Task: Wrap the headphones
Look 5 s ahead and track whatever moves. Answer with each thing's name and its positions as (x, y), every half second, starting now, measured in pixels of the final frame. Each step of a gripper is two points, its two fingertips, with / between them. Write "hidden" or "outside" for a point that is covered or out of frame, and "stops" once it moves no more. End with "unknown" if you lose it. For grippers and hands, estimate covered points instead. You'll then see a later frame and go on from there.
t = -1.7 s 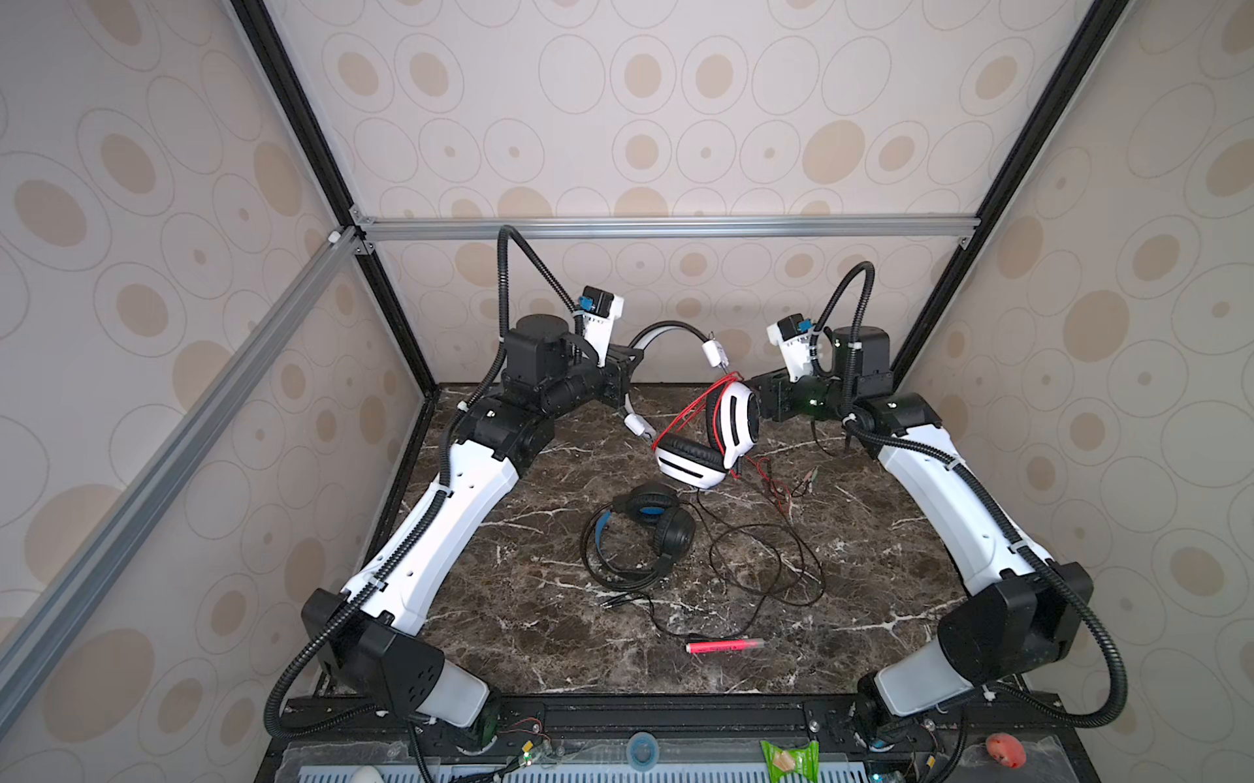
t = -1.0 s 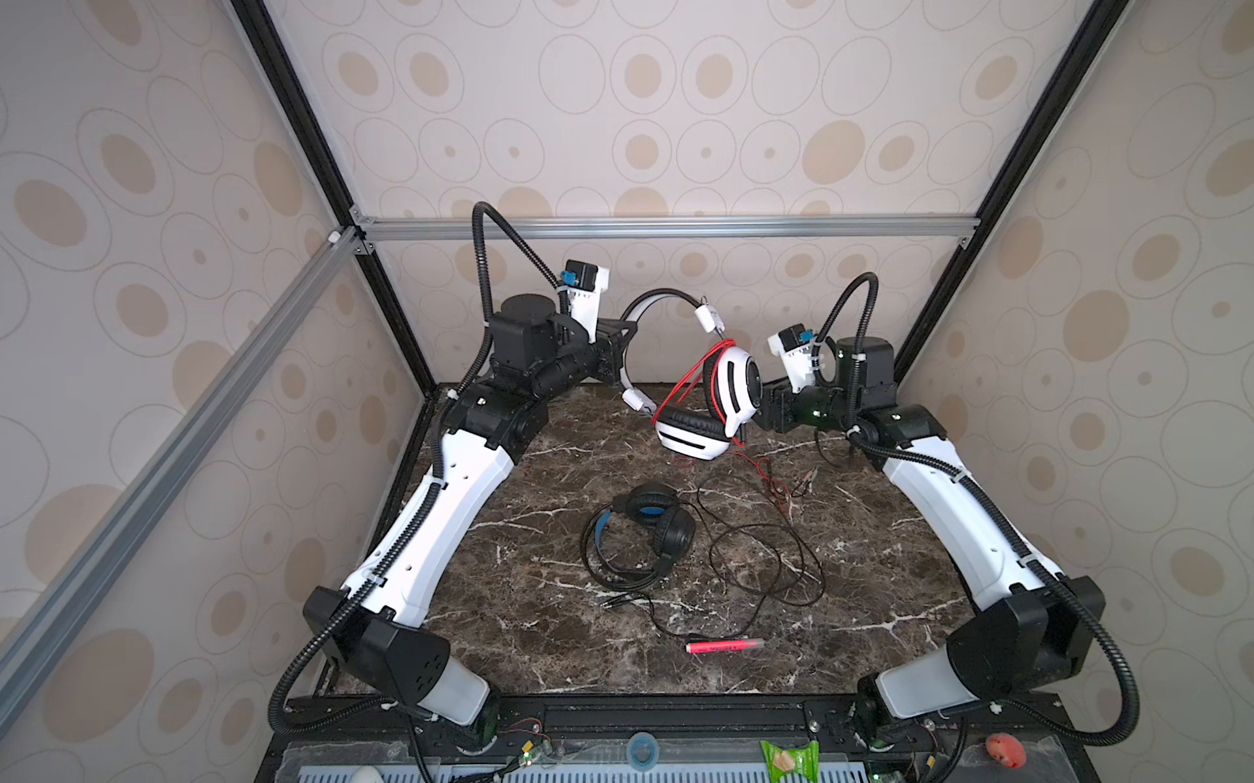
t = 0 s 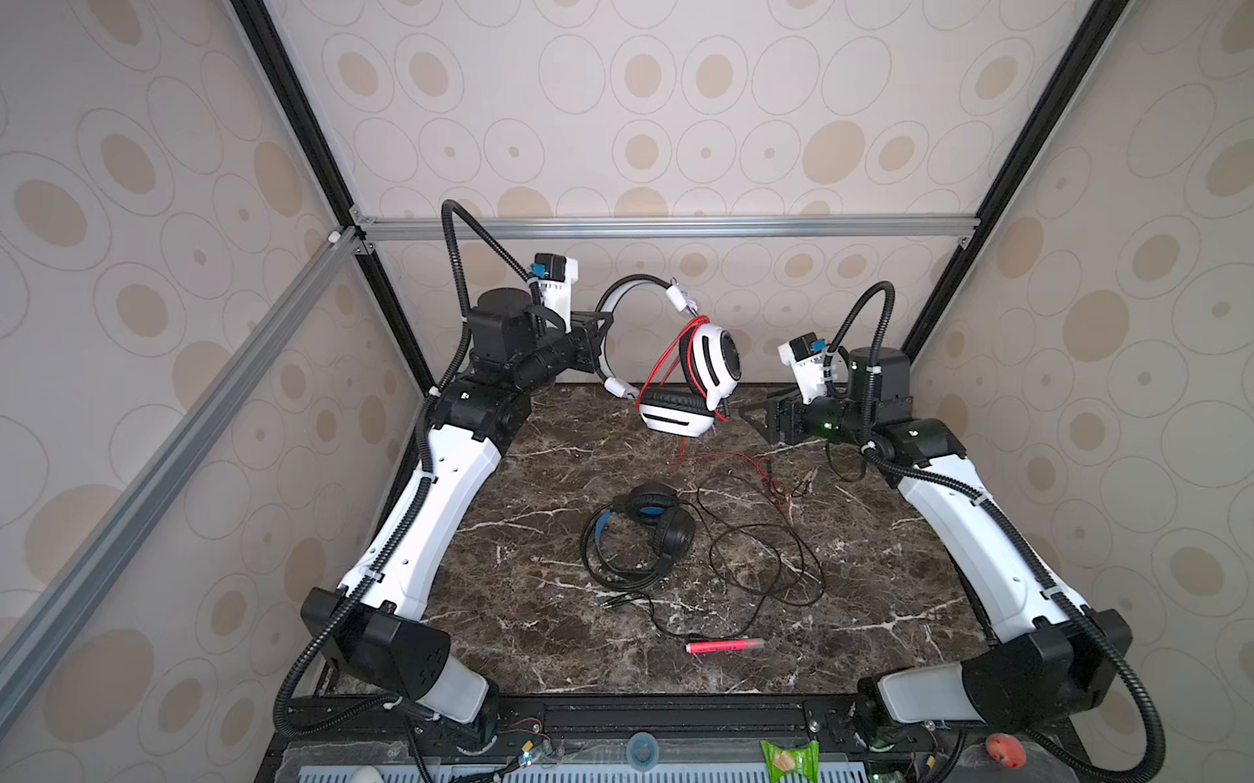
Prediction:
white headphones with red cable: (672, 358) (671, 342) (670, 328) (672, 323) (674, 321) (673, 315) (672, 309) (668, 299) (671, 303) (672, 302) (674, 312)
robot's left gripper: (608, 317)/(611, 317) (601, 307)/(603, 307) (604, 293)/(606, 293) (604, 289)/(607, 289) (606, 288)/(608, 288) (610, 284)/(612, 284) (608, 280)/(609, 279) (603, 269)/(605, 269) (609, 272)/(611, 272) stops
robot's right gripper: (741, 410)/(768, 398) (734, 439)/(759, 429) (703, 432)/(725, 427) (682, 438)/(694, 437) (689, 439)/(691, 439) (706, 458)/(707, 458) (732, 473)/(733, 473) (728, 453)/(752, 449) (705, 364)/(733, 350) (690, 344)/(699, 339) (697, 374)/(699, 373)

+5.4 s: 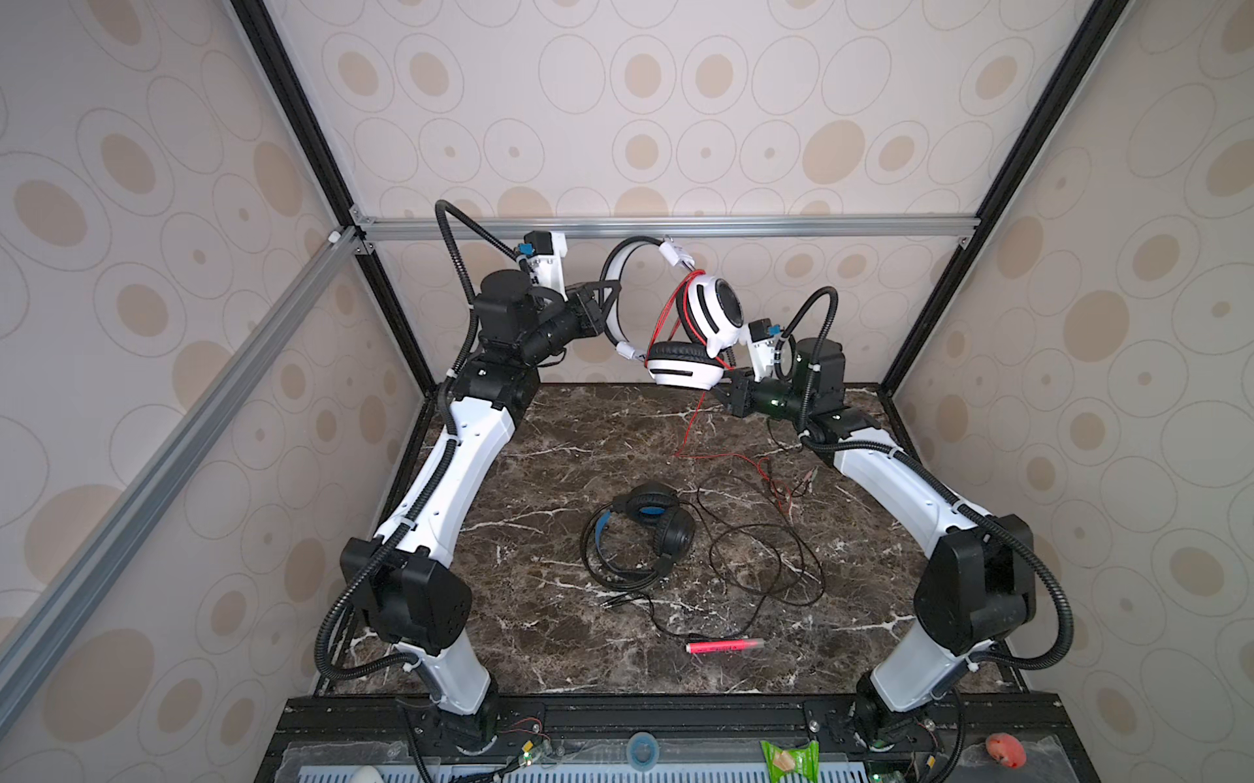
white headphones with red cable: (674, 315) (672, 294) (672, 287) (672, 280) stops
robot's left gripper: (614, 284)/(615, 283) (612, 265)/(614, 264) stops
robot's right gripper: (701, 381)/(703, 380) (684, 378)/(693, 376) (673, 396)/(685, 389) (684, 403)/(697, 395) (689, 414)/(704, 404) (671, 409)/(685, 401) (680, 420)/(693, 411) (688, 429)/(702, 416) (679, 418)/(695, 405) (668, 425)/(682, 411) (660, 420)/(674, 406)

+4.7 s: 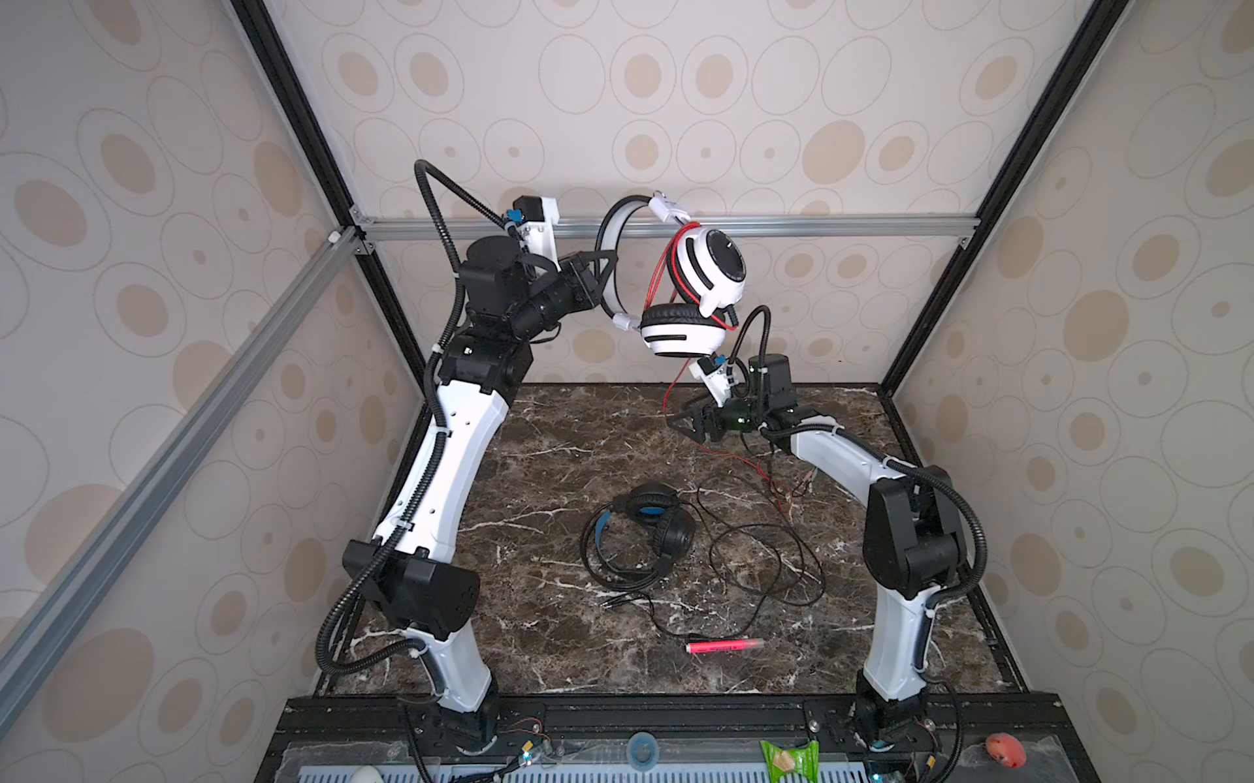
white headphones with red cable: (672, 276) (671, 274) (670, 273) (670, 269) (657, 264) (638, 272) (628, 296) (625, 337) (629, 386) (643, 416) (656, 419)
robot's left gripper: (609, 255)/(611, 255) (608, 256)/(609, 255) (607, 255)/(609, 254) (609, 253)/(610, 253) (595, 248)/(596, 246) (571, 302)/(573, 300) (560, 306)/(562, 304) (557, 324)/(559, 323) (570, 376)/(572, 376) (585, 386)/(587, 386) (599, 386)/(601, 386)
robot's right gripper: (666, 422)/(680, 408) (657, 424)/(671, 410) (656, 426)/(665, 418) (656, 437)/(663, 433) (668, 452)/(669, 452) (664, 463)/(665, 462) (660, 502)/(661, 501) (655, 464)/(656, 462) (666, 413)/(667, 412) (718, 375)/(719, 374) (732, 374)/(733, 373)

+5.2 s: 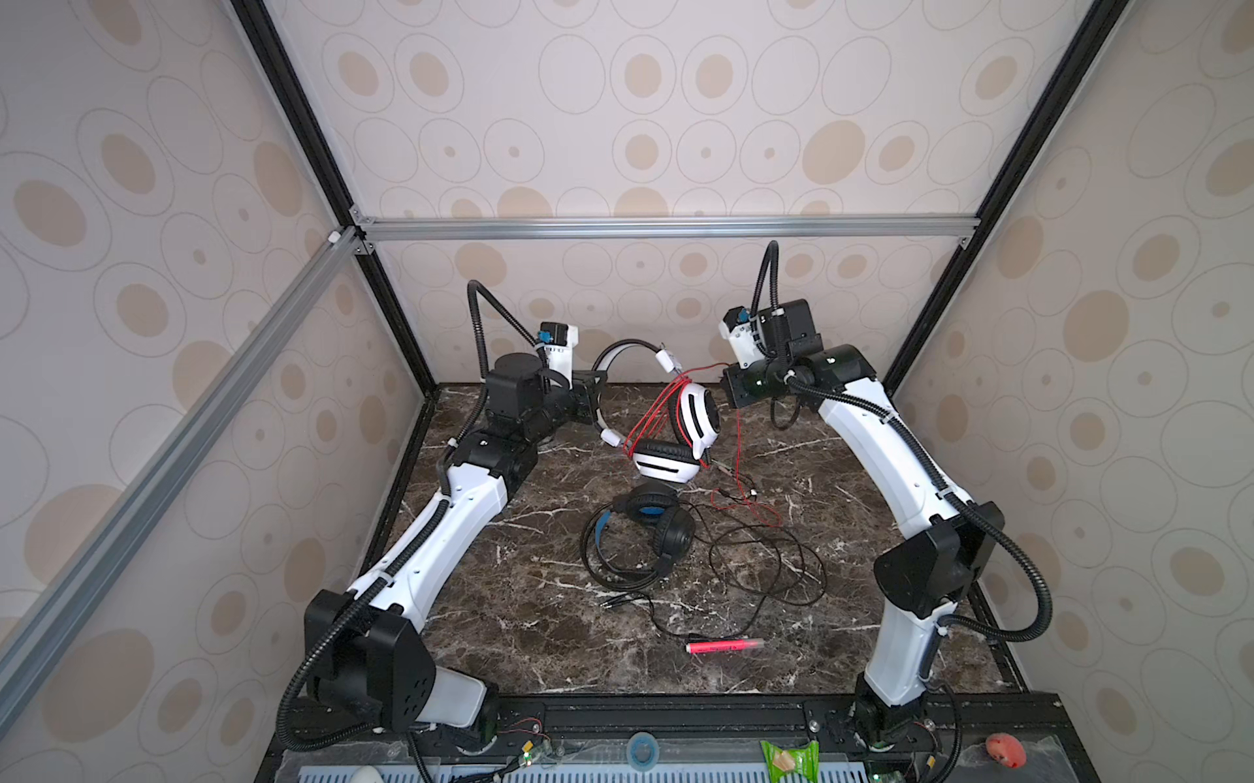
white headphones with red cable: (660, 415) (675, 384) (680, 348) (674, 308) (656, 273) (640, 260) (638, 290) (643, 354) (650, 399) (660, 416) (671, 421)
robot's left gripper: (605, 375)/(607, 375) (617, 335)/(619, 336) (616, 293)/(618, 294) (606, 264)/(608, 264) (581, 242)/(582, 241) (566, 266)/(568, 264) (566, 296)/(568, 295) (575, 340)/(577, 339) (587, 372)/(590, 372) (602, 385)/(605, 385) (615, 375)/(618, 376)
robot's right gripper: (722, 384)/(724, 383) (697, 389)/(708, 385) (683, 396)/(695, 391) (683, 425)/(690, 422) (687, 436)/(689, 435) (689, 460)/(690, 459) (680, 482)/(681, 481) (672, 445)/(673, 444) (695, 417)/(696, 416) (728, 398)/(729, 397) (729, 395)/(730, 394)

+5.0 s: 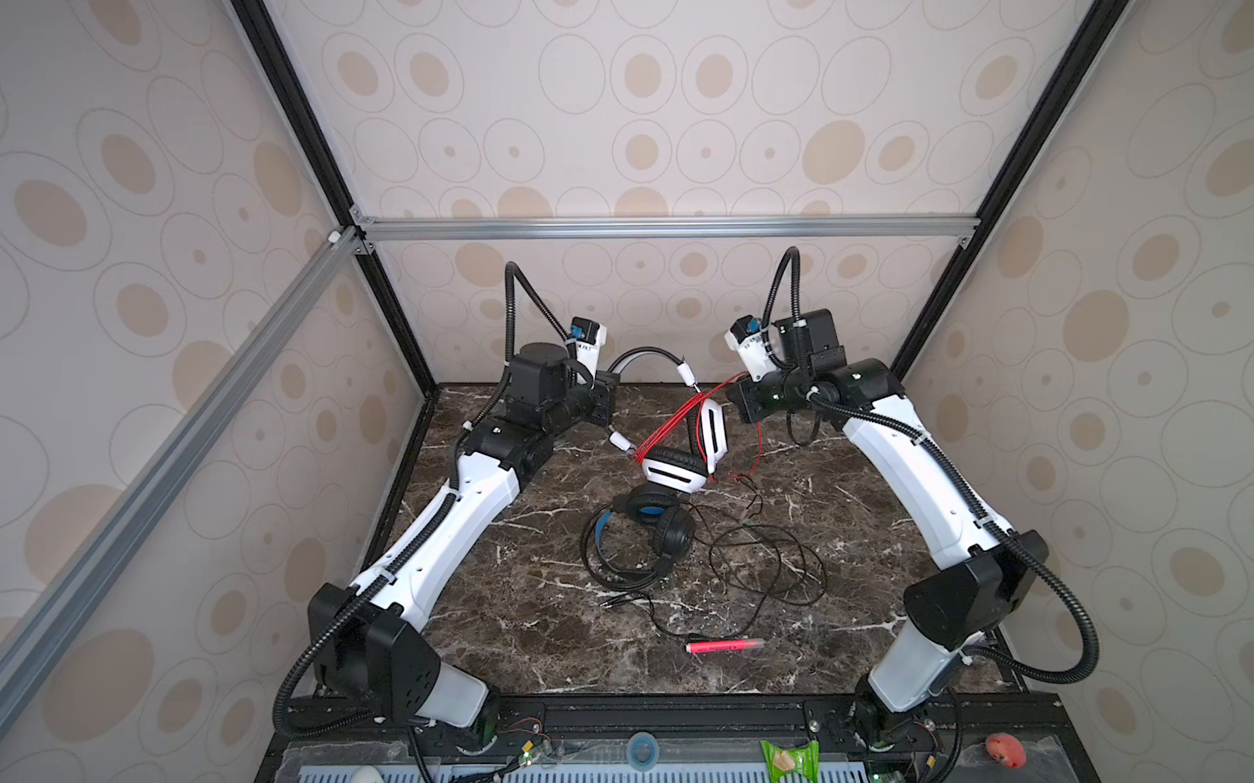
white headphones with red cable: (670, 423) (684, 398) (694, 371) (700, 352) (703, 337) (697, 322) (687, 311) (680, 304) (673, 297) (667, 288) (659, 277)
robot's left gripper: (615, 377)/(617, 377) (632, 343)/(634, 344) (636, 317)/(639, 317) (640, 290)/(642, 291) (641, 276)/(643, 277) (631, 263)/(633, 263) (613, 253)/(615, 253) (607, 254)/(609, 254) (605, 248)/(607, 248) (601, 246)/(603, 245) (589, 246)/(590, 245)
robot's right gripper: (729, 395)/(730, 394) (737, 384)/(741, 383) (726, 390)/(734, 387) (719, 393)/(731, 388) (716, 398)/(729, 393) (711, 402)/(724, 396) (704, 422)/(716, 416) (703, 434)/(711, 428) (706, 443)/(708, 442) (710, 447)/(711, 447) (716, 448)/(717, 448)

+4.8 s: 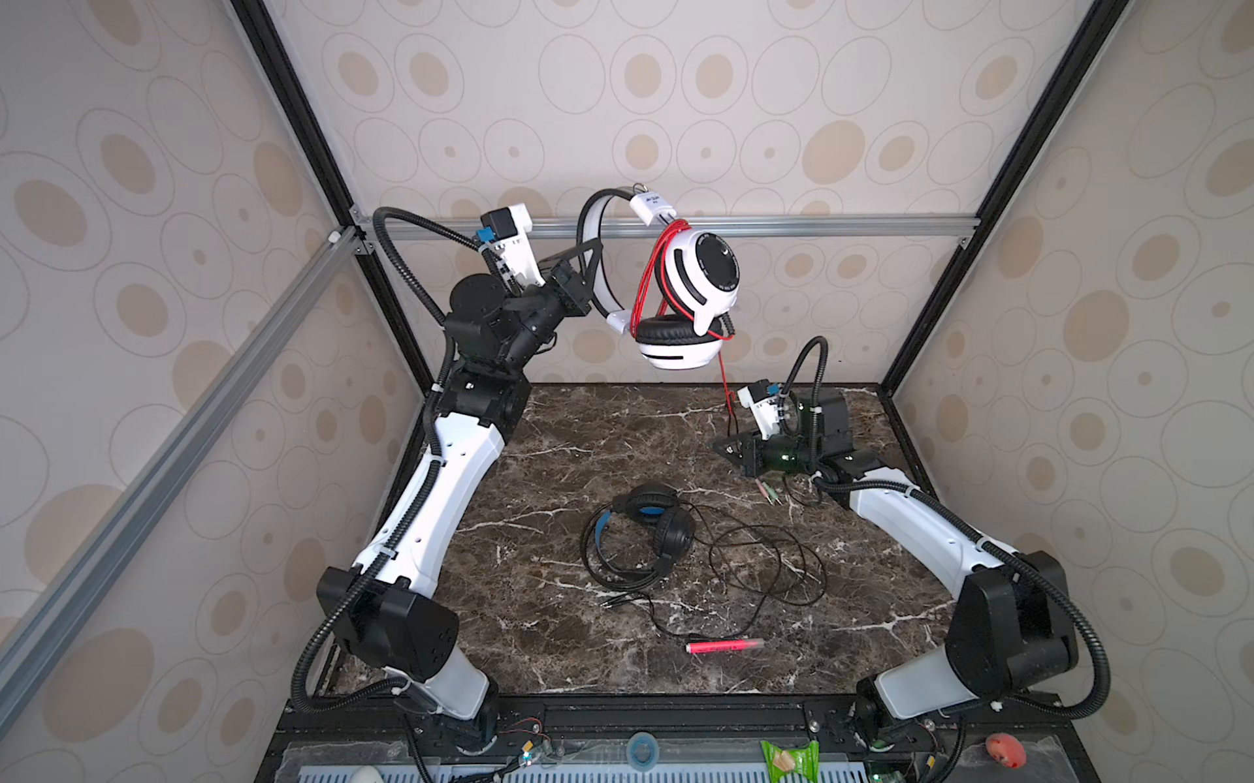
white headphones with red cable: (662, 280) (653, 272) (662, 279) (661, 315) (663, 389) (682, 412) (689, 417) (685, 410) (679, 399) (659, 408) (621, 454)
robot's left gripper: (593, 242)/(594, 242) (582, 268)/(584, 266) (592, 284)/(594, 283) (595, 313)/(598, 312) (598, 356)/(600, 356) (625, 380)/(627, 380) (632, 375)/(635, 375) (628, 369)/(630, 369) (622, 365)/(624, 365) (589, 365)/(592, 365) (551, 432)/(553, 431)
robot's right gripper: (715, 447)/(716, 447) (702, 466)/(704, 465) (674, 482)/(675, 481) (653, 444)/(655, 443) (683, 384)/(684, 382) (730, 365)/(732, 365) (735, 381)/(743, 378) (719, 386)/(733, 380) (720, 391)/(734, 387) (718, 430)/(734, 428) (724, 425)/(741, 421)

